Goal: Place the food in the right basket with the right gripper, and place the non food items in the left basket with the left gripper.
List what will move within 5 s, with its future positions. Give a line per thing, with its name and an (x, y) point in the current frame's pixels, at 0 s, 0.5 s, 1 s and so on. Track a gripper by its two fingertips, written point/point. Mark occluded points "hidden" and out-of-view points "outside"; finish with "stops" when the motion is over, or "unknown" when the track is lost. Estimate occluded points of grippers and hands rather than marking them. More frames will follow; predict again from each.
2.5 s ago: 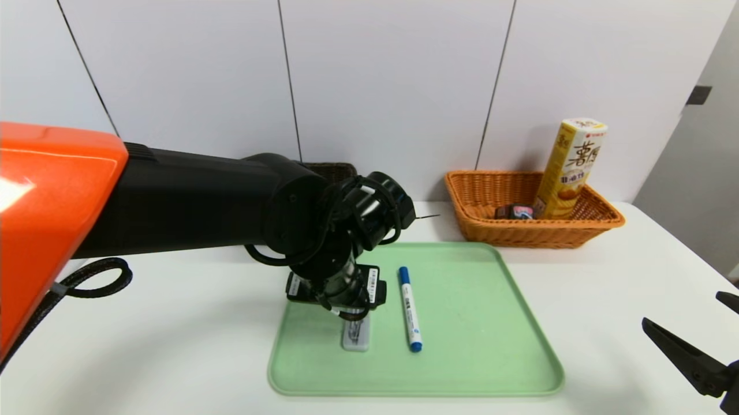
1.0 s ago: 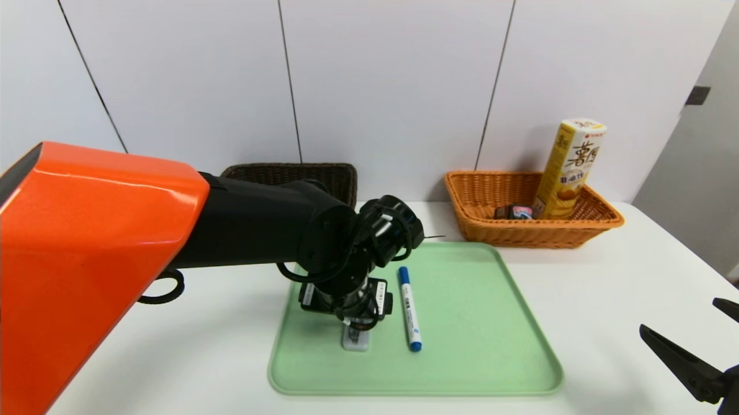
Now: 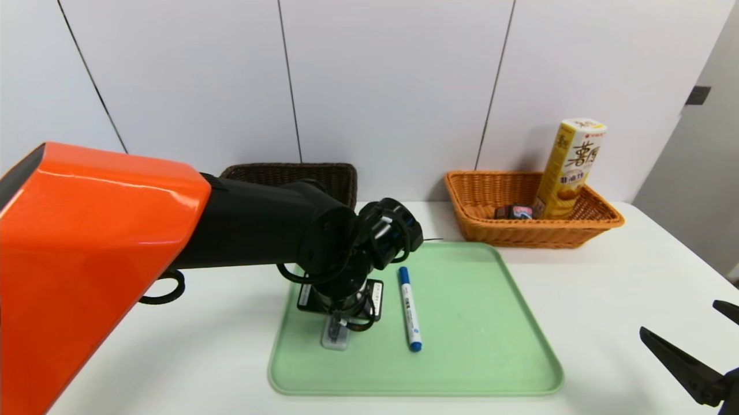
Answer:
small clear plastic case: (339, 325) (323, 283) (295, 173) (301, 158) (307, 178) (308, 191) (309, 200) (309, 203) stops
robot's left gripper: (333, 306)/(350, 309) (319, 262)/(337, 264) (283, 159)/(301, 159) (295, 155)/(310, 154) (302, 172)/(317, 172) (302, 179)/(317, 179) (297, 182)/(317, 181) (287, 179)/(324, 178) (309, 155)/(359, 154) (354, 206)/(417, 210) (353, 269)/(416, 282)

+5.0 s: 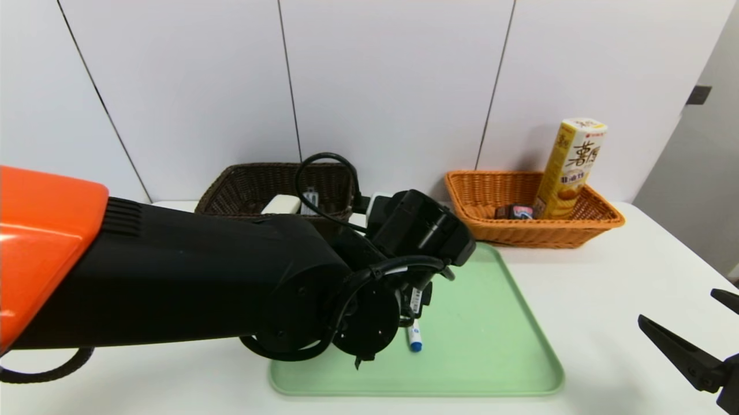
blue and white marker: (410, 309) (410, 309) hidden hidden (410, 309) (410, 309) (410, 309) (409, 309) (395, 298) (367, 256) (301, 196)
robot's left gripper: (353, 269)/(416, 282) (369, 278)/(431, 294) (375, 294)/(432, 304) (365, 297)/(418, 305) (359, 293)/(415, 303) (372, 291)/(429, 301) (377, 294)/(425, 302) (393, 298)/(406, 300) (397, 297)/(403, 298) (362, 243)/(367, 243) (281, 150)/(286, 150)
robot's right gripper: (641, 322)/(711, 297) (641, 323)/(710, 299) (645, 330)/(715, 304) (644, 333)/(714, 307) (642, 340)/(710, 315) (642, 341)/(711, 315) (642, 341)/(711, 315) (642, 342)/(710, 316) (642, 343)/(710, 317) (639, 342)/(707, 315) (635, 329)/(701, 303)

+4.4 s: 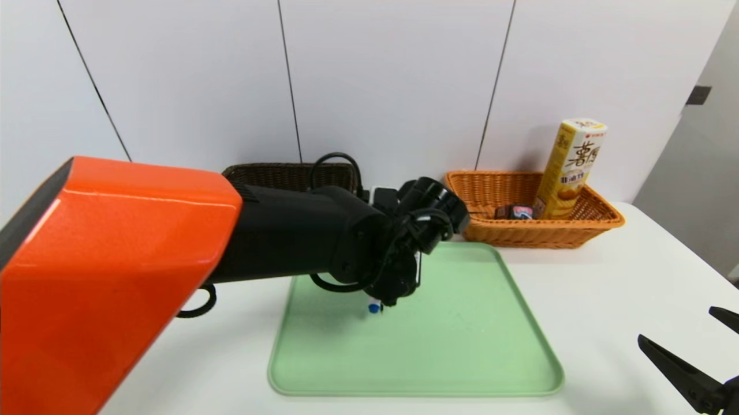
blue and white marker: (380, 269) (314, 208) (248, 148) (252, 173) (254, 188) stops
robot's left gripper: (374, 259)/(379, 259) (297, 165)/(303, 165) (246, 144)/(251, 144) (251, 167)/(255, 168) (253, 182)/(257, 182) (240, 177)/(268, 178) (217, 154)/(260, 155) (160, 155)/(223, 152) (19, 214)/(113, 197) outside outside
robot's right gripper: (641, 341)/(709, 315) (636, 333)/(702, 307) (629, 320)/(694, 294) (628, 319)/(693, 293) (627, 320)/(692, 294) (627, 320)/(692, 294) (629, 314)/(694, 289) (639, 286)/(706, 261) (679, 270)/outside (732, 302)/outside outside

